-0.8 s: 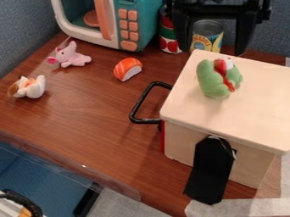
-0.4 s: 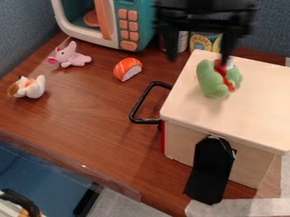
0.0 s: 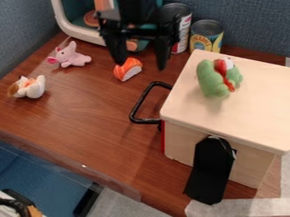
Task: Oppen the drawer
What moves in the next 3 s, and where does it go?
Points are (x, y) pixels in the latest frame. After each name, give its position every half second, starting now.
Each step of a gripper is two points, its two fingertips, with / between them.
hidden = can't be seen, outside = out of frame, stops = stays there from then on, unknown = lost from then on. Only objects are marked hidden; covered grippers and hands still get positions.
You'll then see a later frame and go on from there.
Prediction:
wooden drawer with red front and black handle: (213, 114) (212, 114) (211, 114) (197, 109) (172, 102) (161, 99) (154, 96)
black robot gripper: (120, 65)/(161, 70) (125, 85)/(155, 88) (129, 104)/(148, 106) (120, 107)/(132, 108) (101, 98)/(110, 99) (90, 93)/(101, 94) (84, 90)/(95, 90)

